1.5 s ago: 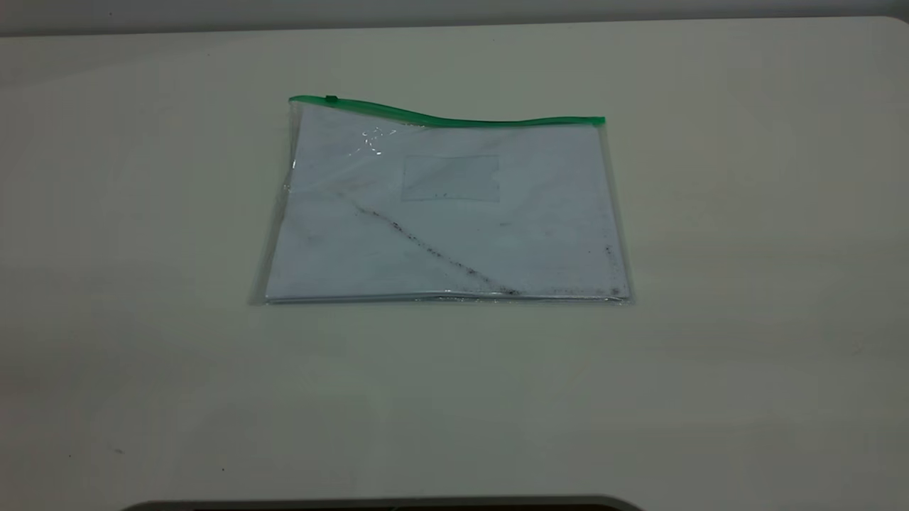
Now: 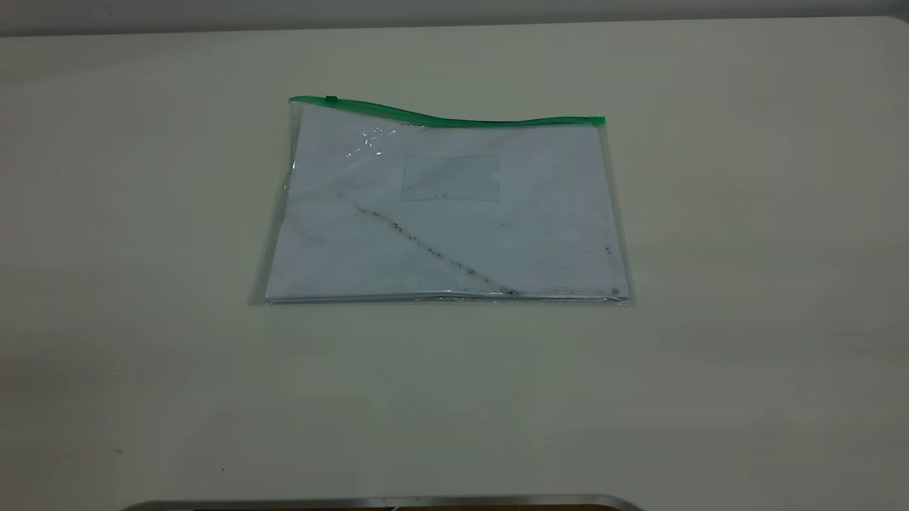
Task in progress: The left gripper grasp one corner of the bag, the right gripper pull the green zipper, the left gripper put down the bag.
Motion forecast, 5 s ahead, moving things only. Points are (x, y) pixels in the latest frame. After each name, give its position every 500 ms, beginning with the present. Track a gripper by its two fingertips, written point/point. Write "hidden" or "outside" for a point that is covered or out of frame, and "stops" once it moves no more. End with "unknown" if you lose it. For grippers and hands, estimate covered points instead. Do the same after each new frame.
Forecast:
clear document bag with green zipper: (449, 207) (449, 207) (449, 207) (449, 207) (449, 207) (449, 207) (449, 207) (449, 207) (449, 207) (450, 206) (430, 204)
robot's left gripper: outside outside outside outside outside (179, 48)/(218, 32) (233, 99)/(263, 85) (263, 136)/(291, 121) (292, 153)/(318, 136) (330, 155)/(347, 147) (345, 108)/(347, 107)
robot's right gripper: outside outside outside outside (574, 21)/(626, 13) outside/(522, 11) (470, 3)/(517, 17) (469, 4)/(517, 18) (469, 4)/(517, 18) (469, 4)/(516, 19) outside

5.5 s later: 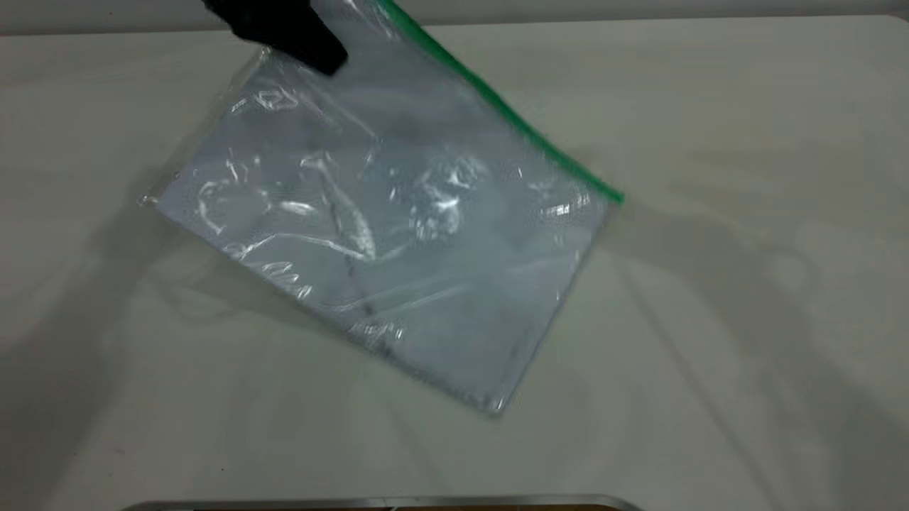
clear document bag with green zipper: (401, 200) (405, 218) (410, 236) (413, 250) (413, 250) (413, 250) (413, 250) (412, 250) (399, 230) (364, 187) (338, 151)
robot's left gripper: (342, 59)/(342, 62) (383, 96)/(381, 100) (400, 98)/(398, 102) (400, 95)/(398, 99) (399, 95)/(398, 100) (399, 95)/(398, 100) (399, 95)/(398, 100) (400, 95)/(398, 100) (401, 77)/(400, 81) (389, 28)/(388, 31) outside
robot's right gripper: outside outside (443, 5)/outside (432, 59)/(456, 40) (428, 45)/(445, 32) (430, 55)/(441, 47) (422, 47)/(435, 40) (430, 50)/(431, 49) (442, 62)/(444, 60) (445, 49)/(447, 48) (442, 30)/(443, 29)

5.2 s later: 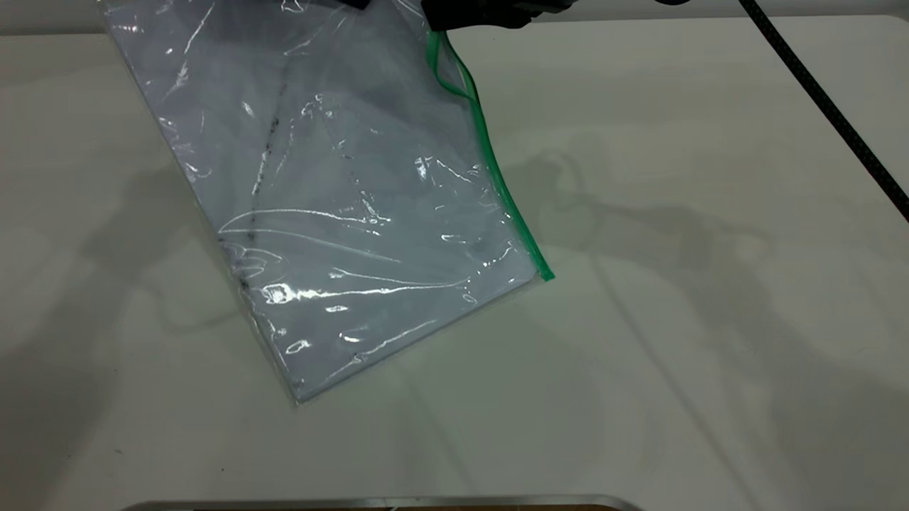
clear document bag with green zipper: (334, 141) (326, 114) (325, 78) (313, 53) (308, 95) (338, 197) (385, 270) (418, 315) stops
robot's left gripper: outside outside outside outside outside (331, 39)/(332, 40) (357, 69)/(377, 73) outside outside outside outside
robot's right gripper: (441, 29)/(444, 28) (439, 39)/(441, 38) (454, 41)/(457, 40) (517, 137)/(519, 135) (523, 155)/(527, 153) outside outside outside outside outside outside

